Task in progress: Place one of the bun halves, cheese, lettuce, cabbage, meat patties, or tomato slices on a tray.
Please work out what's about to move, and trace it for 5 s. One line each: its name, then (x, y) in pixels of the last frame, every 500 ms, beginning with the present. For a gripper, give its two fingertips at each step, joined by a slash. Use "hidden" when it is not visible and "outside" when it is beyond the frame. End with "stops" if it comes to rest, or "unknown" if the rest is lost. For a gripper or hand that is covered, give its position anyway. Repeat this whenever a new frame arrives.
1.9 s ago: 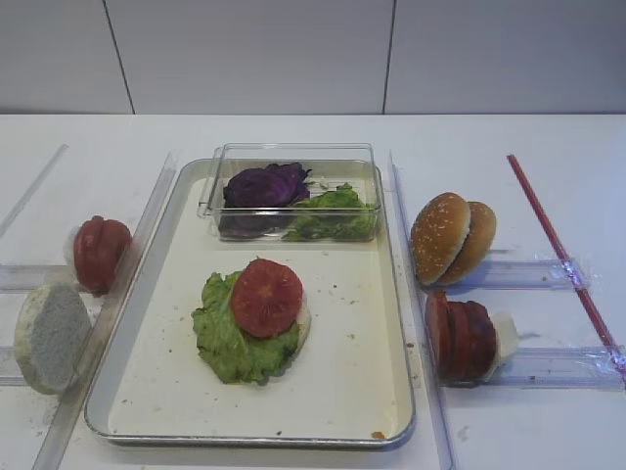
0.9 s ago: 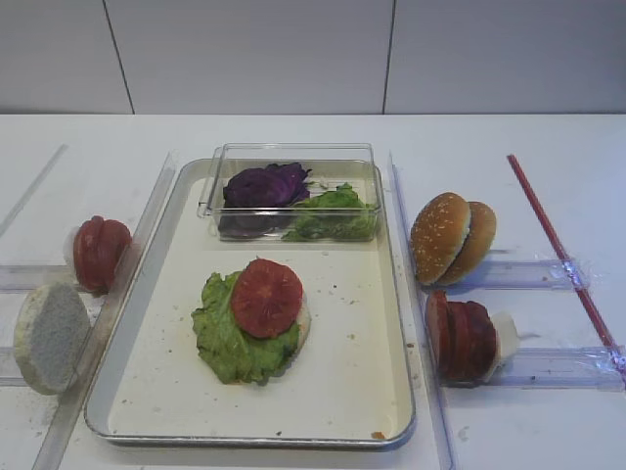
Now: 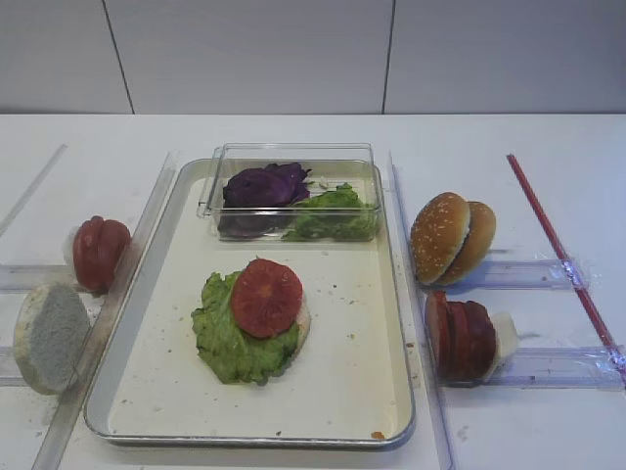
robot's right gripper: outside outside (613, 266)/outside (528, 273)/(585, 260) (478, 279)/(534, 261) (451, 311)/(511, 294) (439, 331)/(495, 322) (429, 330)/(482, 328) (407, 308)/(444, 306) (413, 310)/(448, 307) (414, 308)/(450, 306)

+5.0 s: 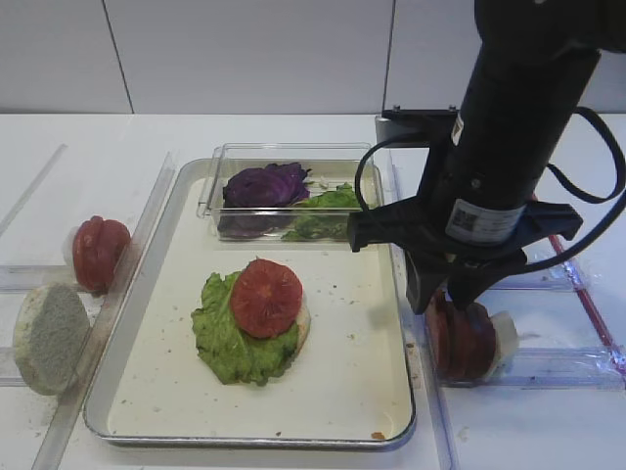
round pink meat slice: (438, 334) (439, 334) (444, 336) (444, 336) (422, 313) (402, 298) (363, 280) (339, 286) (315, 274) (294, 272) (274, 270)
robot's right gripper: (414, 307)/(450, 305) (416, 316)/(451, 314) (435, 319)/(448, 318) (436, 322)/(446, 321) (418, 291)/(428, 290) (407, 282)/(416, 281) (361, 263)/(369, 263) (338, 269)/(347, 269) (315, 257)/(324, 257) (294, 282)/(303, 283) (281, 279)/(288, 281)

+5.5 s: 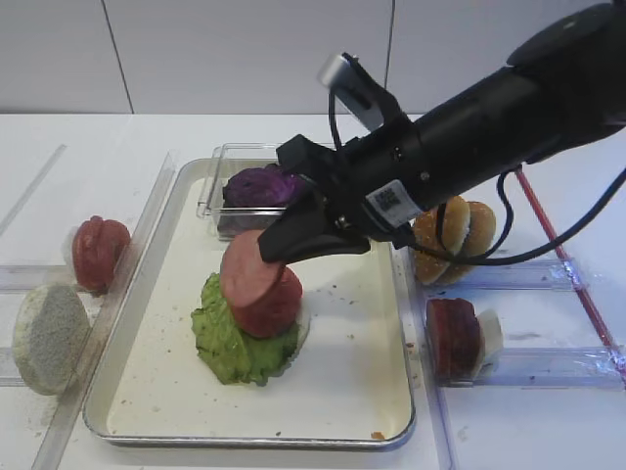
round pink meat slice: (252, 268) (251, 274) (250, 279) (249, 285) (251, 287) (253, 290) (256, 294) stops
robot's right gripper: (265, 247)/(272, 250) (270, 241)/(274, 245) (266, 255)/(270, 260) (266, 264)/(270, 269) (269, 265)/(273, 269) (272, 271)/(276, 275) (260, 257)/(284, 282) (261, 255)/(286, 282) (263, 254)/(289, 281) (253, 263)/(281, 289) (259, 265)/(287, 289)

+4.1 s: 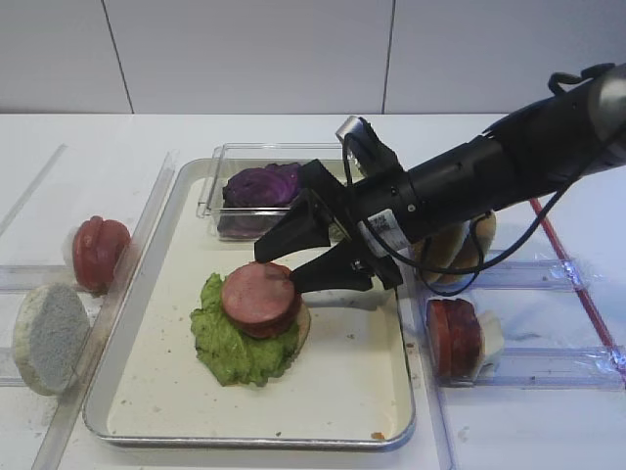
robot's right gripper: (263, 253)/(289, 280) (255, 263)/(283, 289) (262, 262)/(291, 285) (266, 264)/(295, 285) (270, 255)/(301, 276) (282, 230)/(316, 246) (303, 202)/(340, 213) (329, 173)/(368, 181) (359, 143)/(400, 147) (410, 125)/(455, 123) (447, 115)/(495, 110)

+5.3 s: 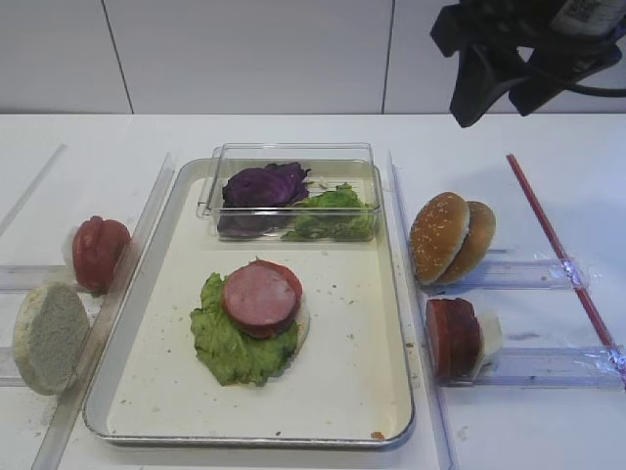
robot's right gripper: (457, 115)/(505, 107) (551, 87)/(600, 84) outside outside outside outside outside stops

